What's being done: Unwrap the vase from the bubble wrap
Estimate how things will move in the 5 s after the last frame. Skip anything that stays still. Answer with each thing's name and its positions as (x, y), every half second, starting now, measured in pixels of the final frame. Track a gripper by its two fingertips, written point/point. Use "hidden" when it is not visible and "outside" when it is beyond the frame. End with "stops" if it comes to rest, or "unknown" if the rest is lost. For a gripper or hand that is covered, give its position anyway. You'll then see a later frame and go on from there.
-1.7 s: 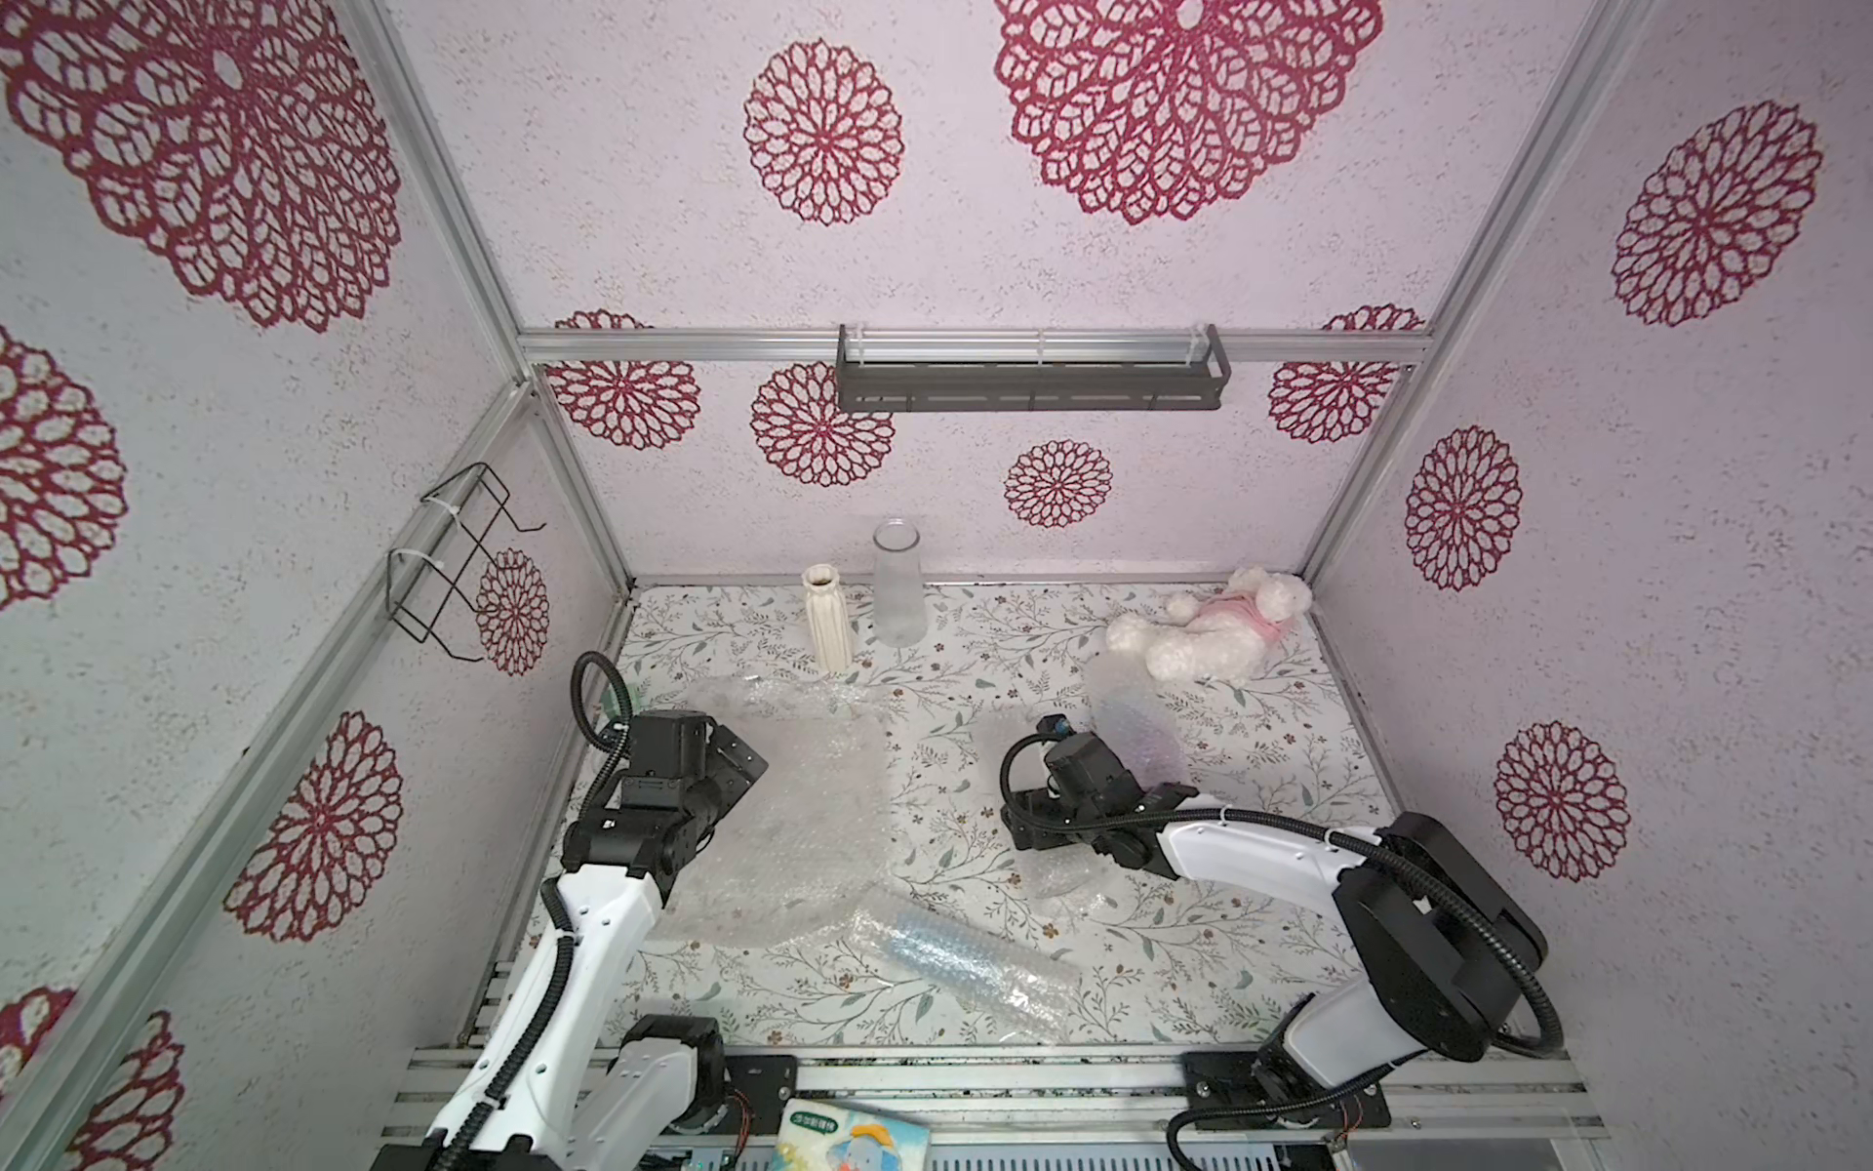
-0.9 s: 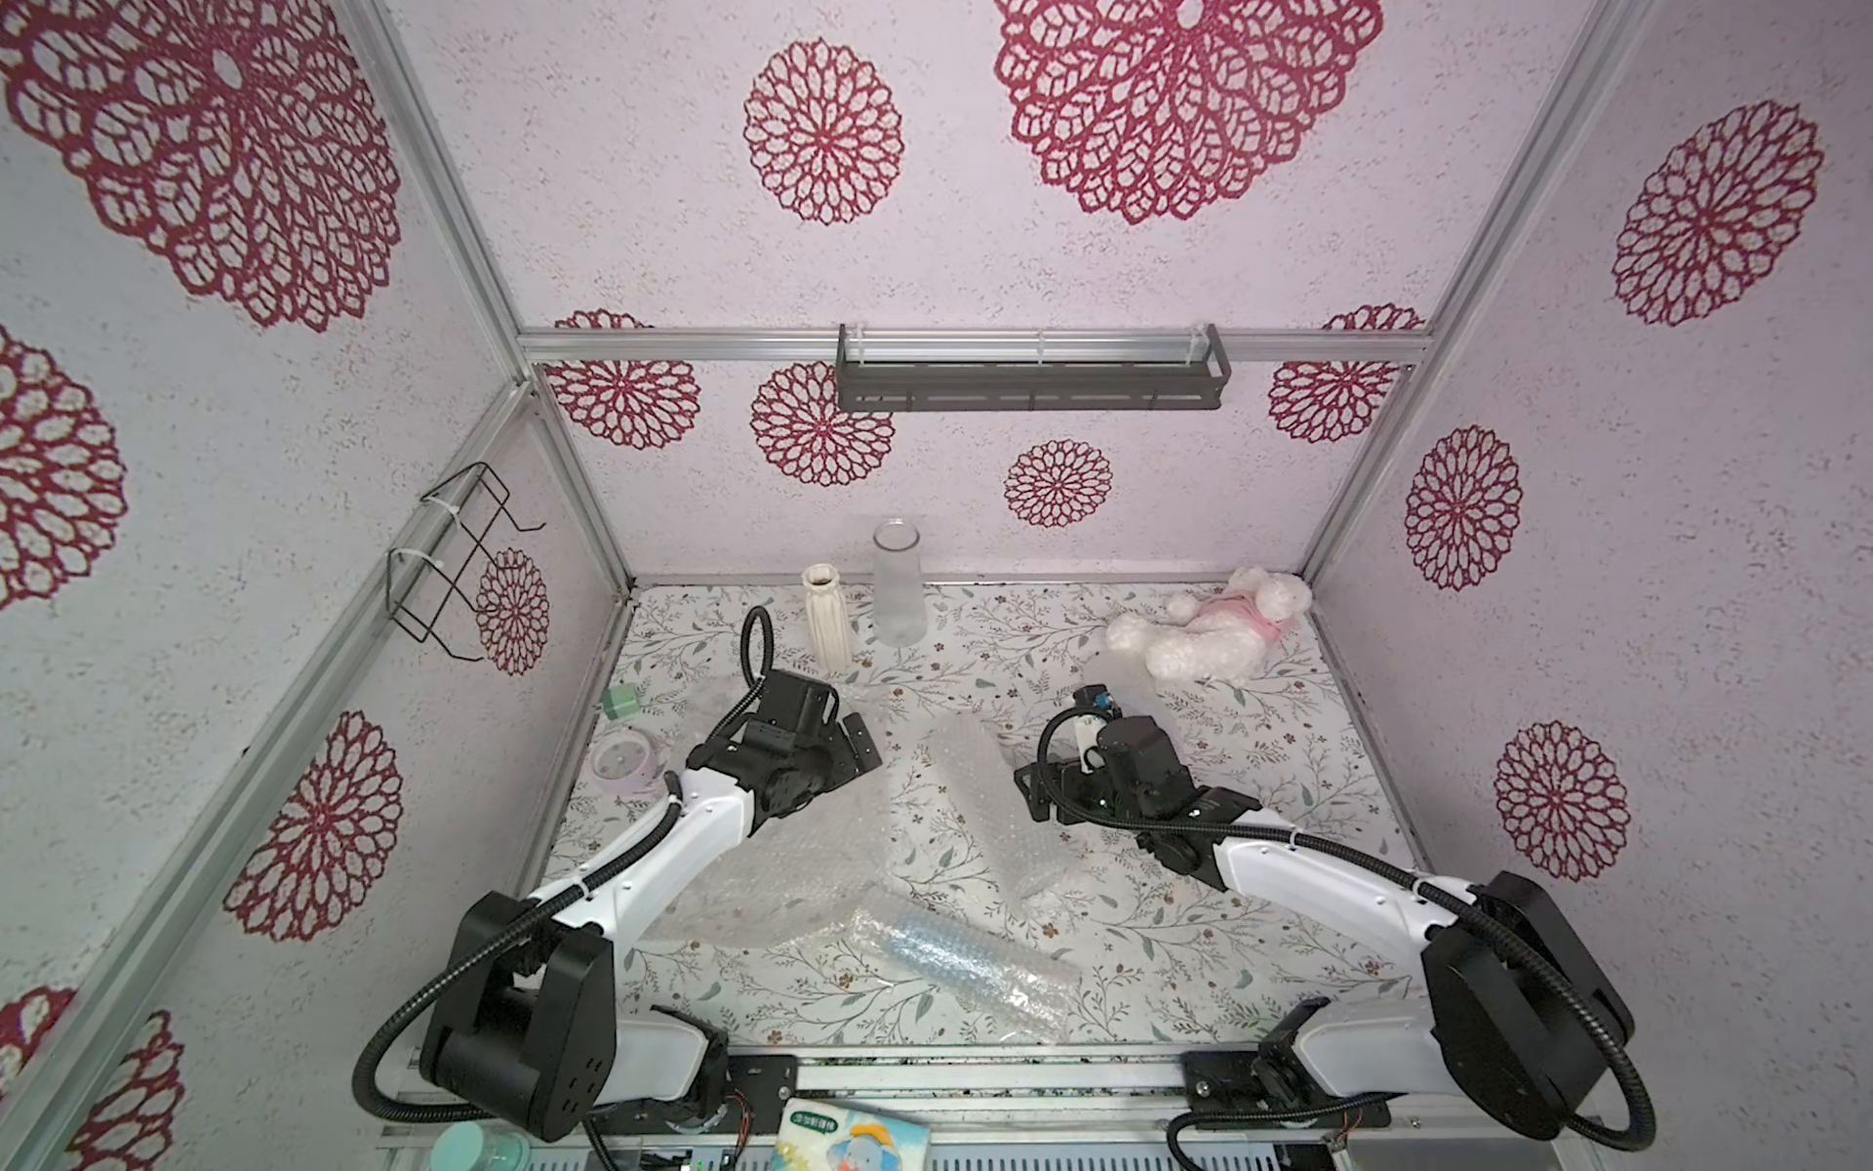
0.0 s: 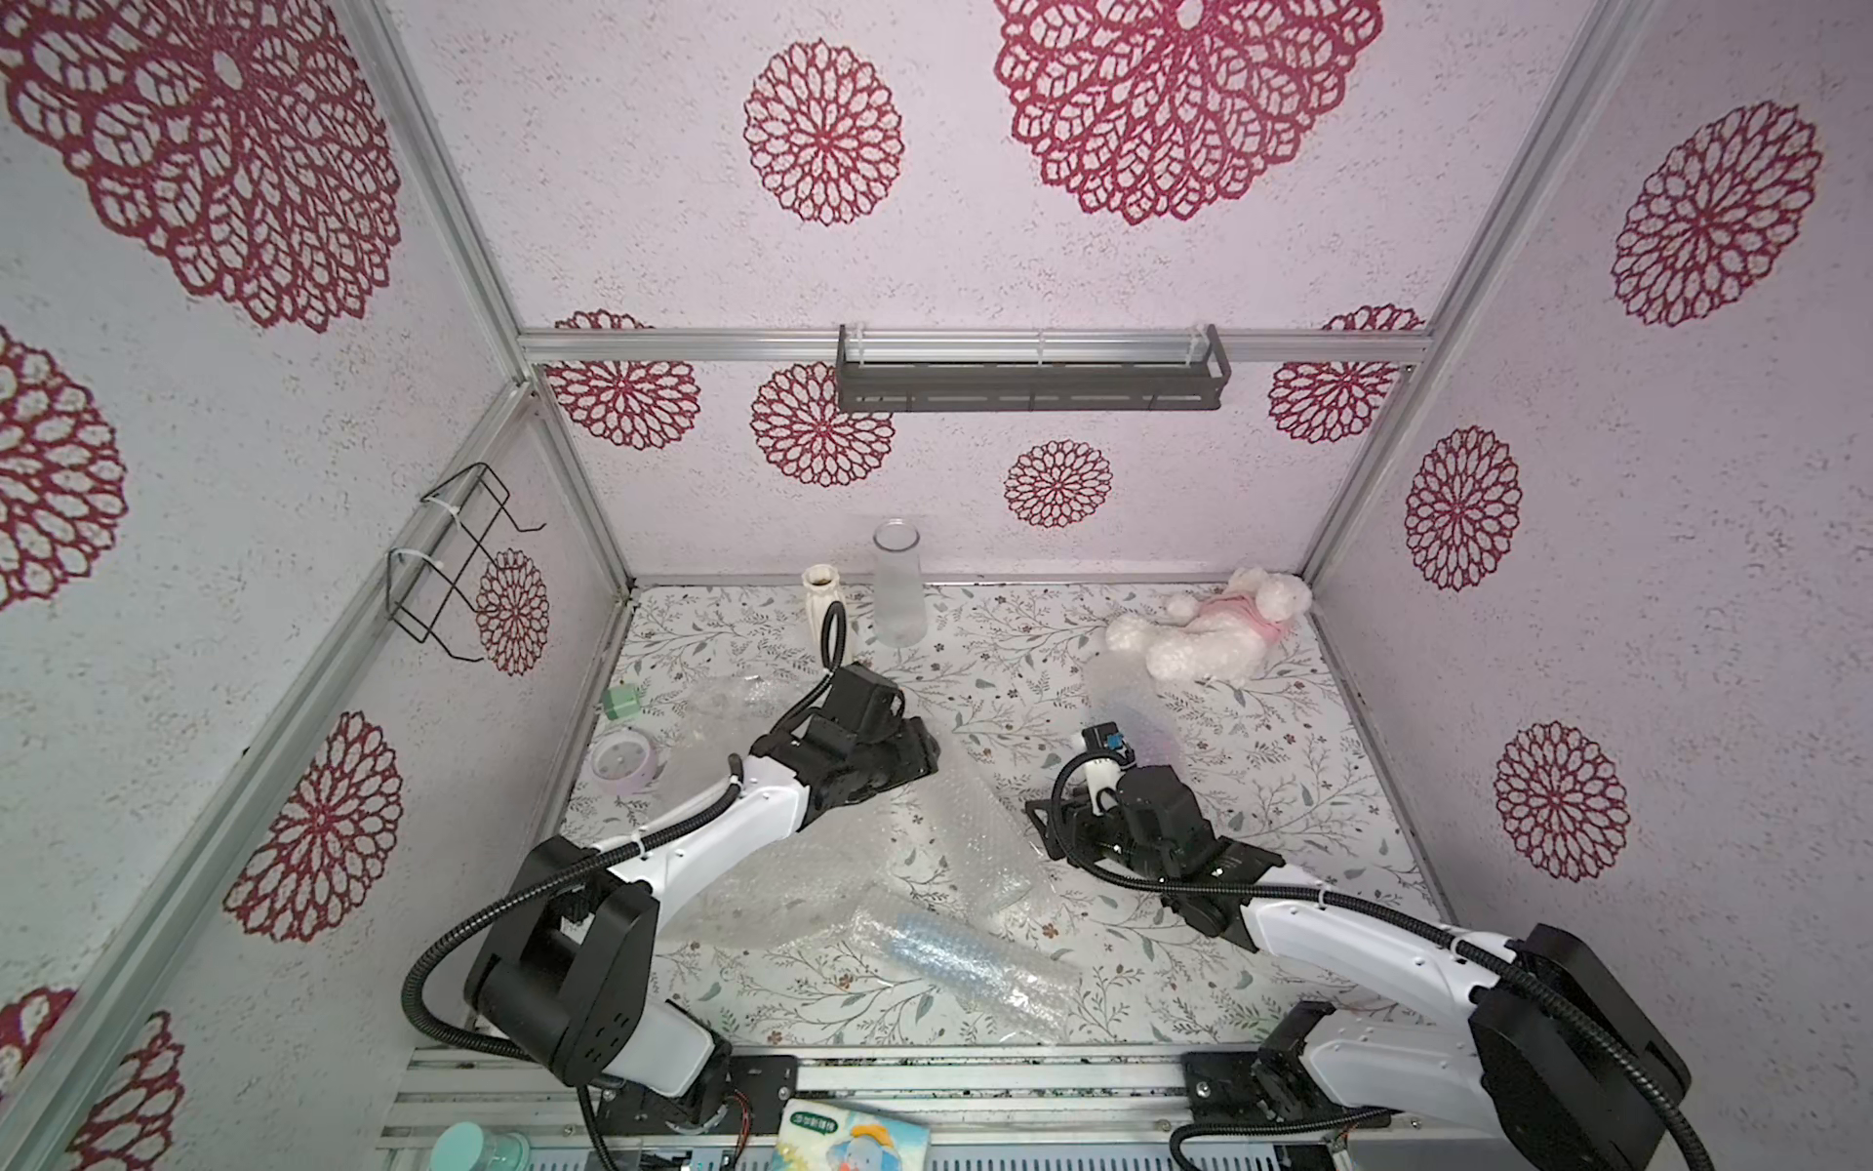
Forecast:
robot's left gripper: (897, 765)/(939, 748) (950, 795)/(998, 789) (936, 830)/(981, 819) (906, 852)/(944, 832) (878, 891)/(915, 871) (871, 871)/(910, 850) (900, 785)/(949, 765) (918, 828)/(967, 812) stops
robot's right gripper: (1027, 807)/(1072, 795) (1058, 796)/(1093, 798) (1062, 801)/(1096, 803) (1044, 817)/(1077, 819) (1022, 833)/(1052, 836) (1004, 834)/(1035, 834) (1024, 805)/(1054, 805) (1036, 832)/(1069, 834) (1017, 835)/(1042, 839) (1016, 830)/(1017, 830) (1033, 825)/(1035, 826)

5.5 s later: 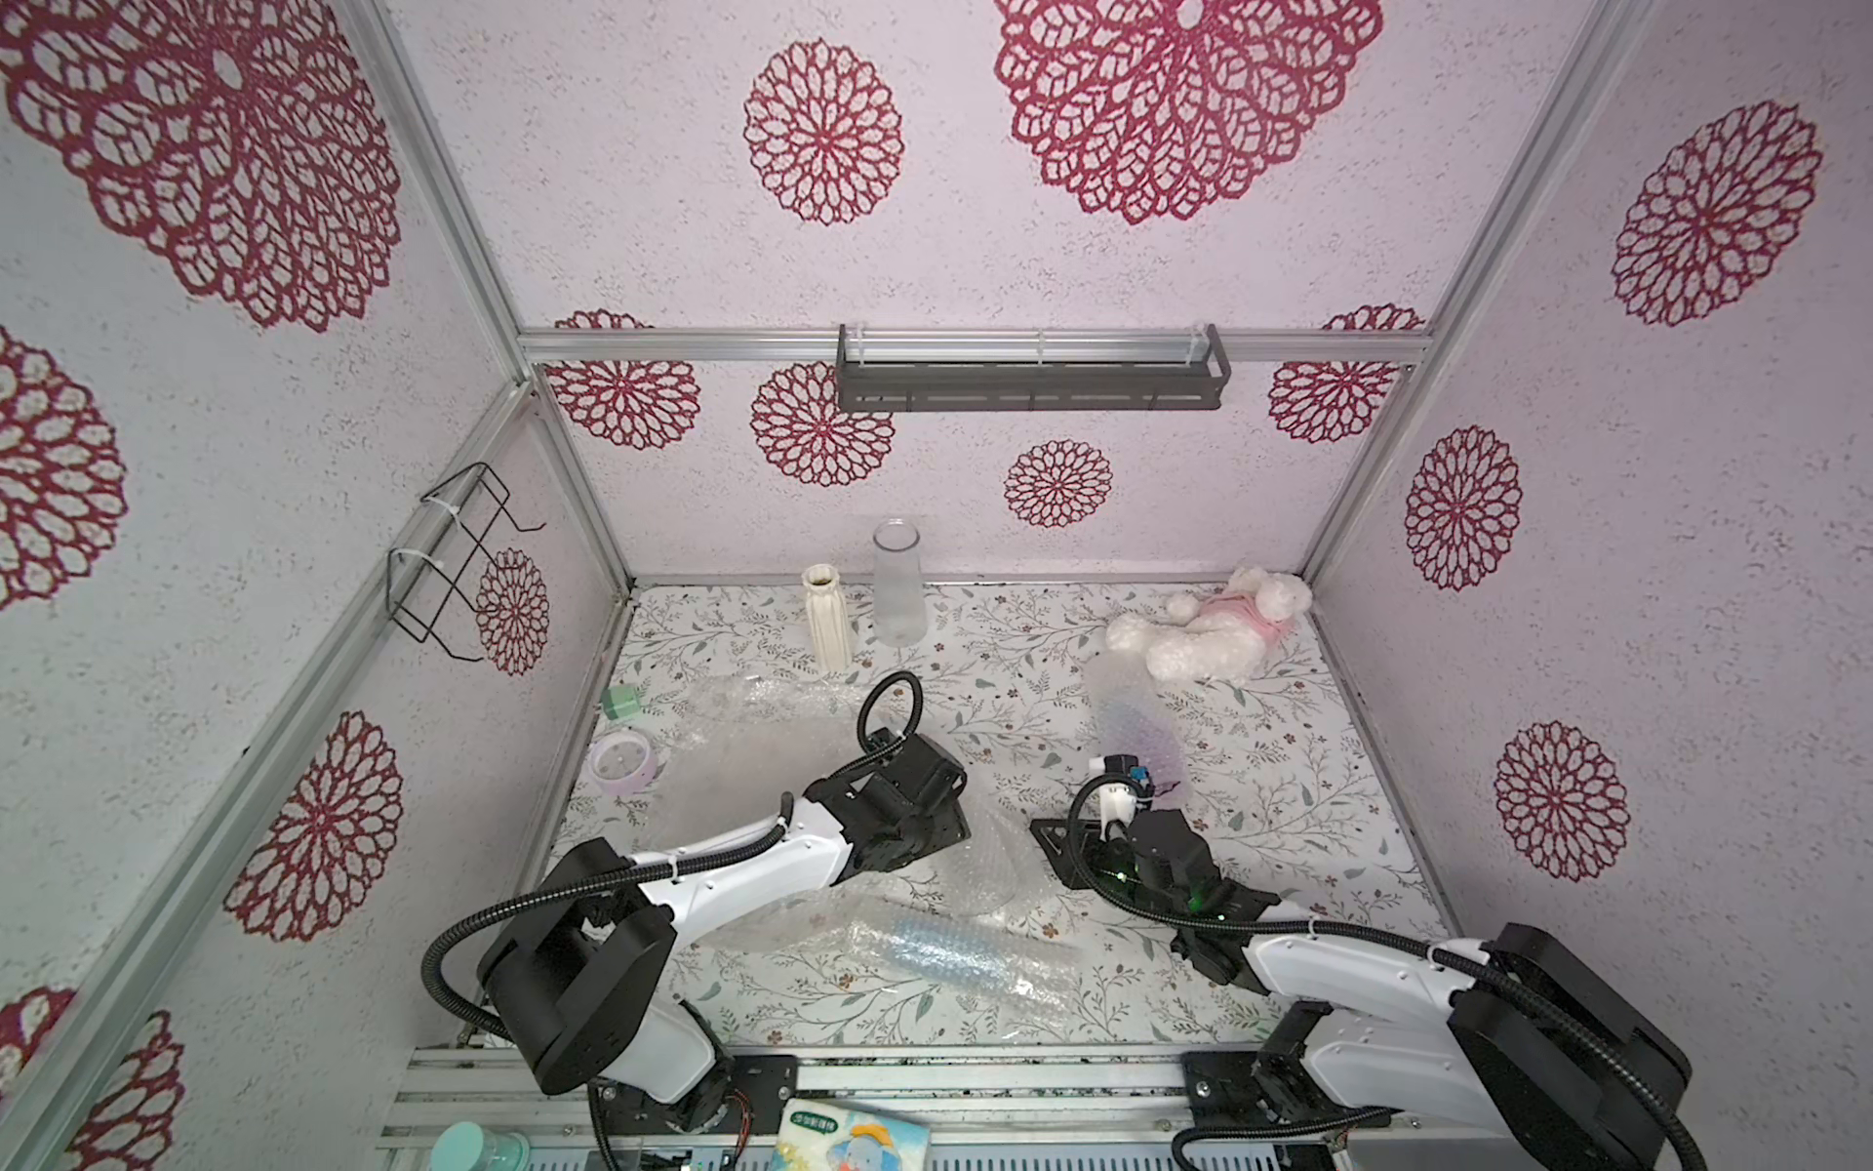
robot's left gripper: (912, 839)/(959, 819) (908, 835)/(959, 815) (862, 817)/(900, 782) (870, 794)/(900, 758) (879, 794)/(906, 759) (895, 799)/(920, 768) (926, 774)/(943, 748) (931, 779)/(943, 759) (943, 763)/(944, 761) (950, 735)/(951, 733) (966, 707)/(967, 706)
robot's right gripper: (1032, 824)/(1044, 825) (1019, 779)/(1059, 764) (985, 802)/(1031, 782) (942, 813)/(994, 782) (950, 822)/(997, 800) (977, 814)/(1016, 801) (978, 814)/(1016, 803) (980, 812)/(1016, 802) (980, 812)/(1015, 802) (973, 821)/(1009, 808) (981, 809)/(1025, 792)

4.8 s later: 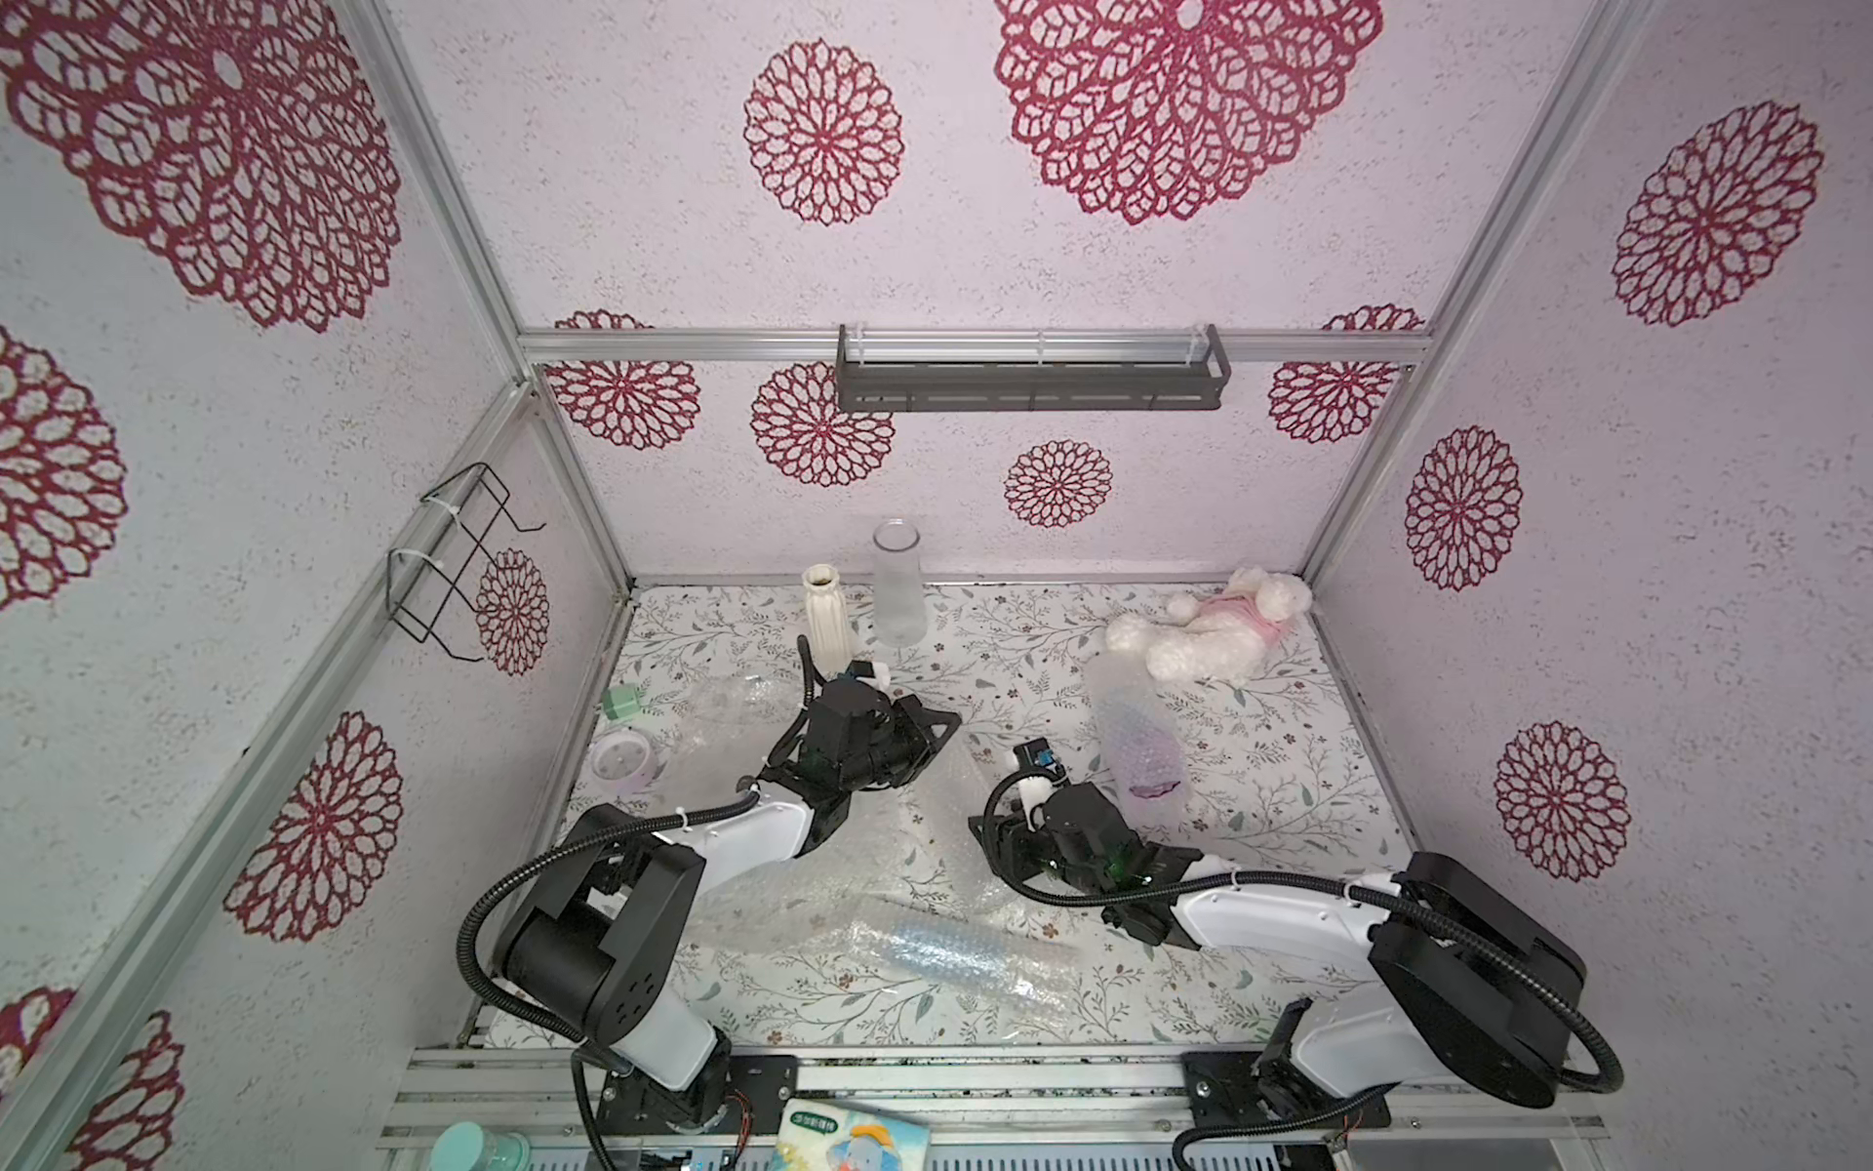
clear glass vase: (969, 811) (965, 813) (963, 814) (961, 815) (955, 818) (949, 821) (942, 823) stops
robot's left gripper: (957, 720)/(958, 719) (977, 713)/(979, 712) (984, 715)/(985, 714) (983, 718)/(986, 715) (930, 748)/(968, 719) (924, 782)/(963, 761) (903, 800)/(946, 783) (903, 774)/(957, 759) (906, 755)/(957, 746) (908, 760)/(954, 756) (906, 742)/(953, 738)
robot's right gripper: (972, 821)/(1012, 805) (992, 808)/(1034, 792) (1006, 812)/(1045, 800) (1011, 816)/(1015, 814) (1013, 794)/(1015, 793) (1032, 764)/(1034, 764) (1048, 743)/(1050, 743) (1049, 747)/(1052, 747) (1056, 763)/(1058, 763) (1060, 766)/(1062, 766) (1050, 772)/(1082, 768)

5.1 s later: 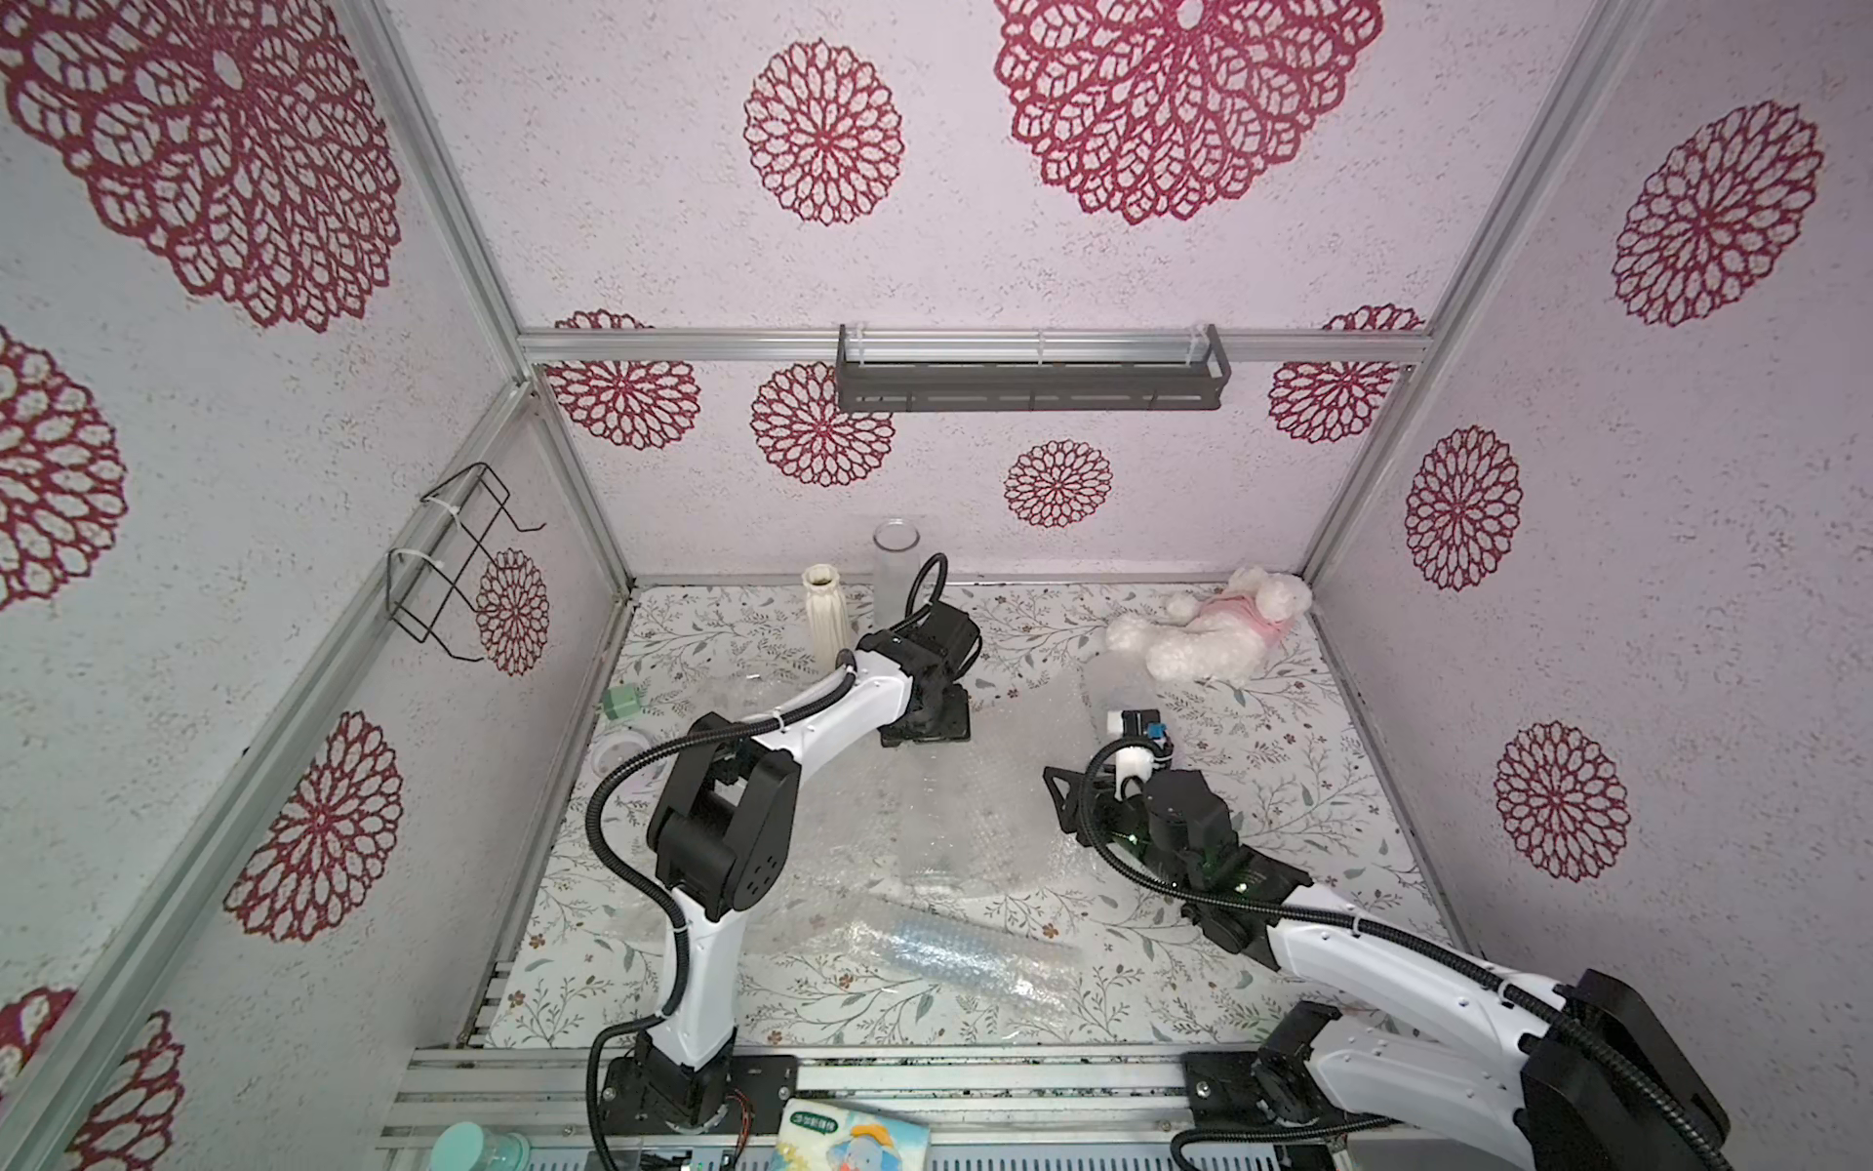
clear glass vase: (934, 820) (935, 823) (936, 826) (938, 826) (946, 809) (950, 767) (956, 716) (964, 667) (972, 624) (972, 615) (972, 606)
robot's left gripper: (905, 732)/(953, 728) (899, 713)/(951, 708) (902, 737)/(957, 735) (901, 762)/(959, 761) (910, 743)/(969, 746) (916, 687)/(974, 690) (930, 640)/(985, 643) (934, 592)/(984, 594) (949, 570)/(996, 572) (950, 553)/(996, 555) (947, 555)/(993, 557)

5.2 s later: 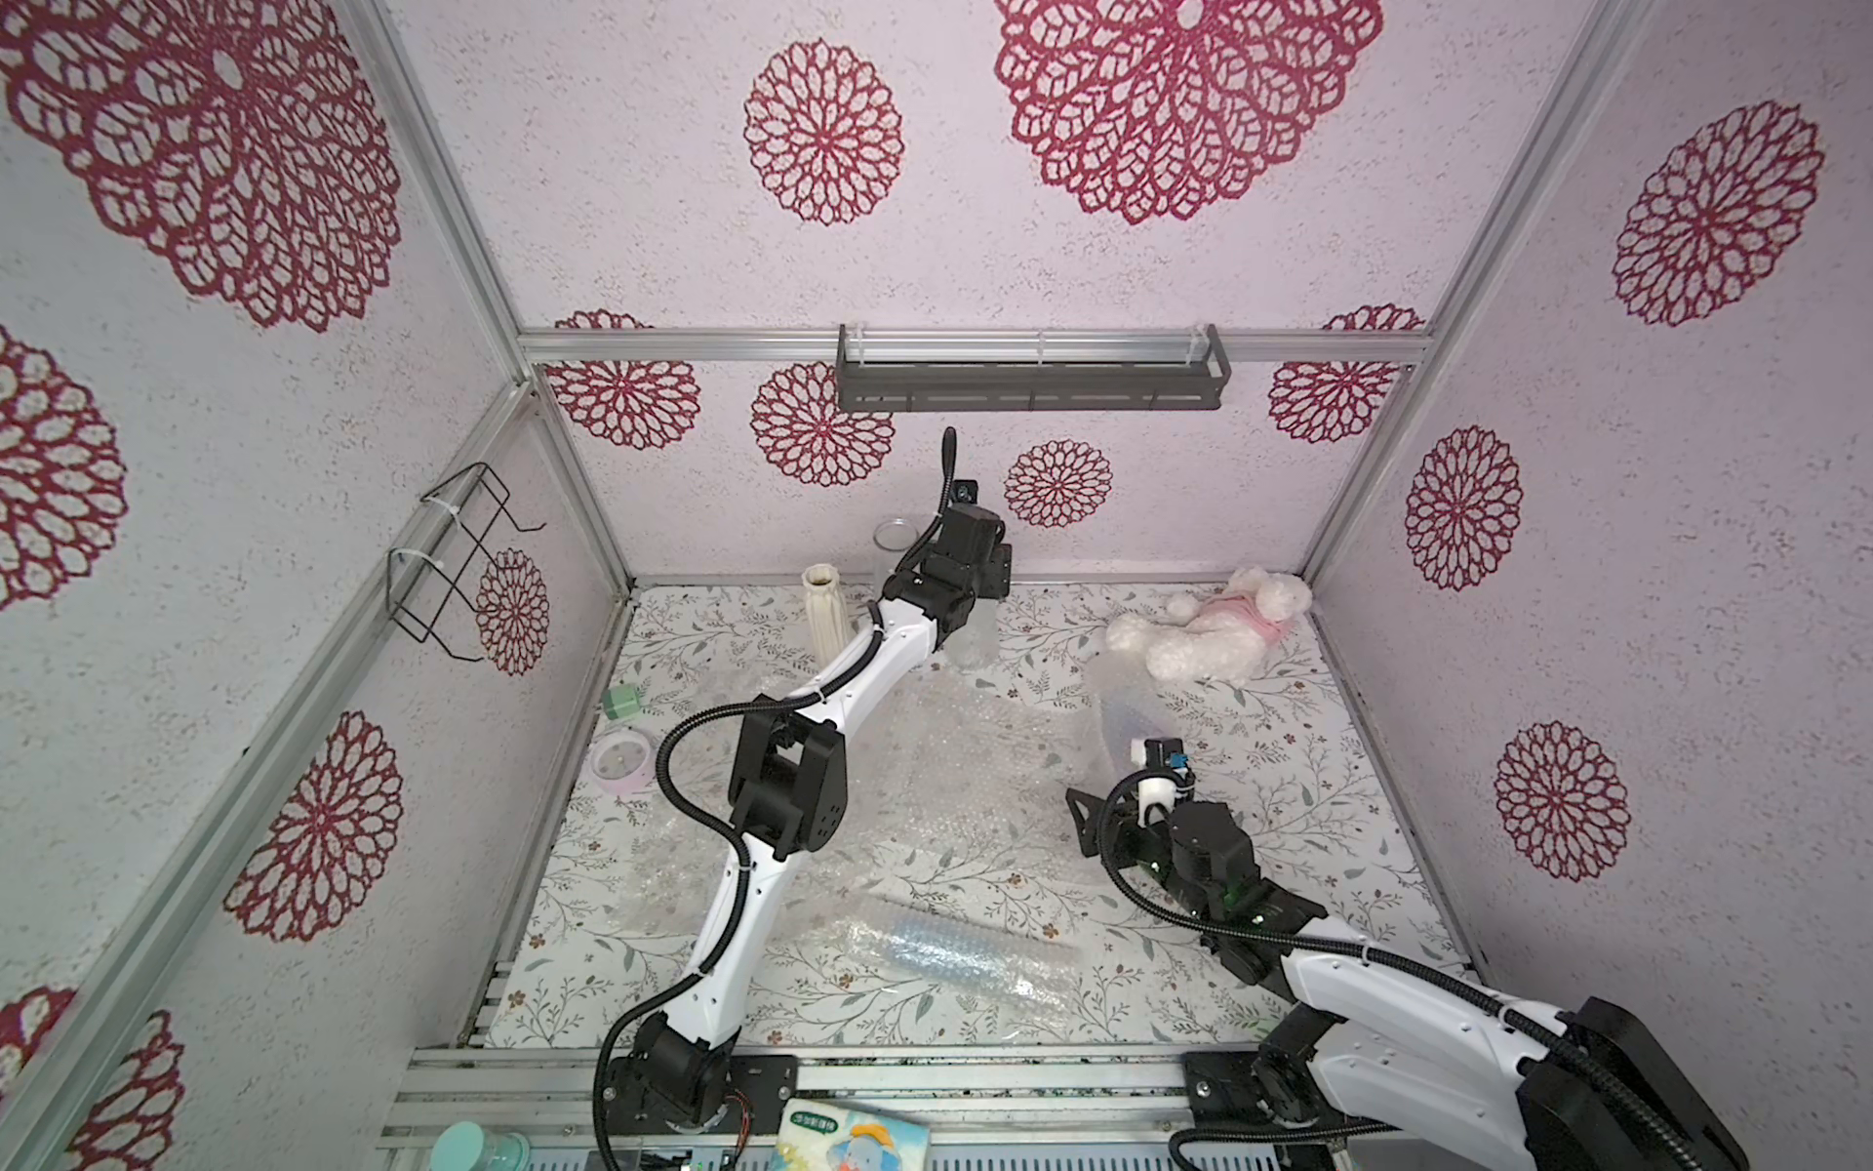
robot's left gripper: (946, 550)/(998, 553) (942, 535)/(1010, 539) (889, 547)/(969, 543) (857, 674)/(933, 668) (859, 747)/(922, 742) (883, 785)/(936, 786) (885, 790)/(919, 792) (839, 782)/(873, 779) (864, 771)/(915, 769) (899, 787)/(922, 787) (906, 759)/(908, 759)
robot's right gripper: (1069, 794)/(1119, 786) (1069, 793)/(1121, 785) (1088, 789)/(1158, 783) (1149, 791)/(1230, 801) (1170, 751)/(1242, 767) (1163, 714)/(1229, 730) (1153, 734)/(1217, 747) (1143, 726)/(1208, 736) (1124, 719)/(1188, 726) stops

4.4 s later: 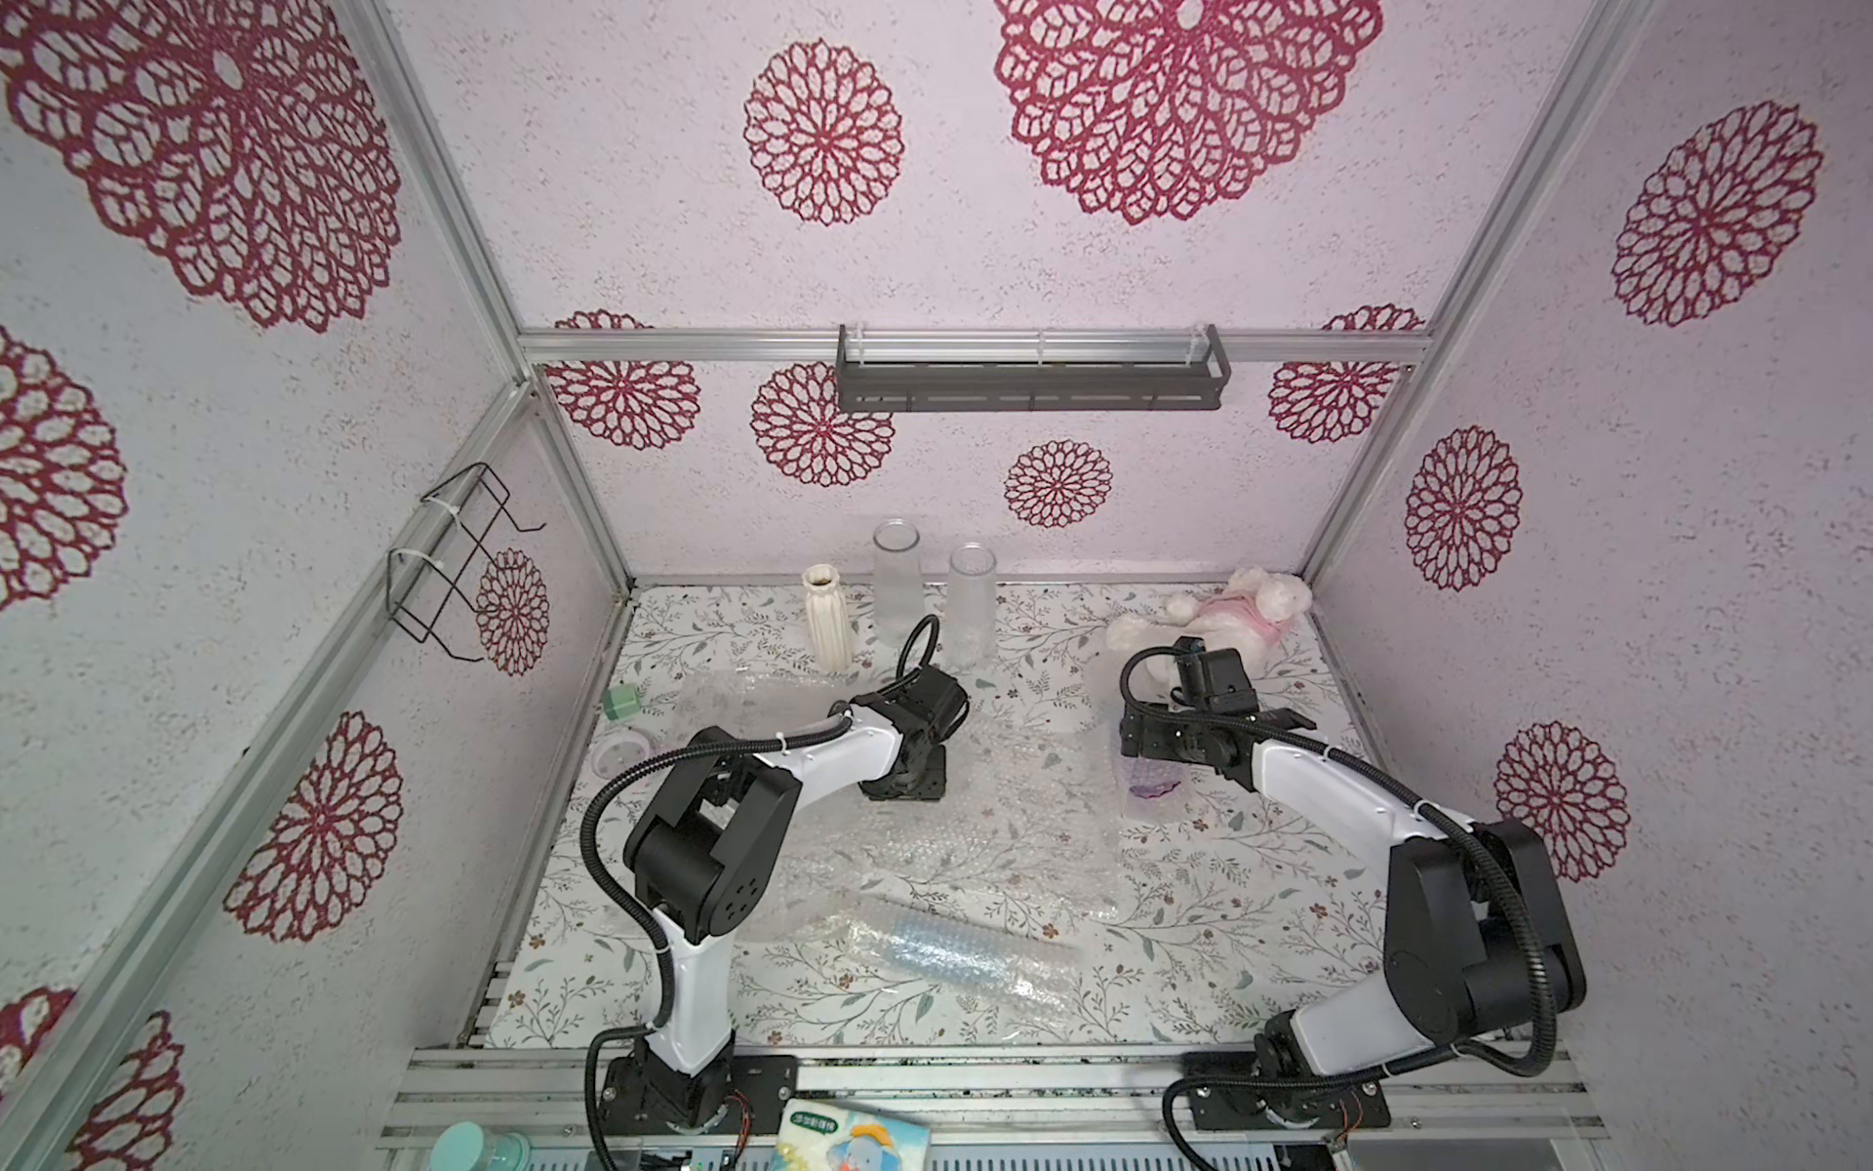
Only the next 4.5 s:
clear bubble wrap sheet: (978, 799) (947, 789) (916, 779) (893, 779) (882, 777) (863, 775) (842, 774) (834, 779) stops
bubble-wrapped purple vase: (1138, 732) (1140, 733) (1141, 735) (1135, 741) (1101, 766) (1077, 787) stops
robot's left gripper: (892, 786)/(924, 787) (908, 776)/(911, 776) (834, 750)/(837, 749) (782, 785)/(838, 768) (783, 768)/(842, 749) (753, 778)/(825, 753) (758, 765)/(825, 732) (754, 781)/(822, 748) (747, 773)/(813, 735) (734, 752)/(799, 711)
robot's right gripper: (1123, 727)/(1187, 734) (1125, 720)/(1189, 727) (1119, 725)/(1187, 729) (1102, 742)/(1166, 738) (1055, 789)/(1112, 776) (1050, 765)/(1116, 750) (1000, 751)/(1062, 725) (893, 799)/(943, 766) (888, 812)/(937, 786) (848, 751)/(900, 726)

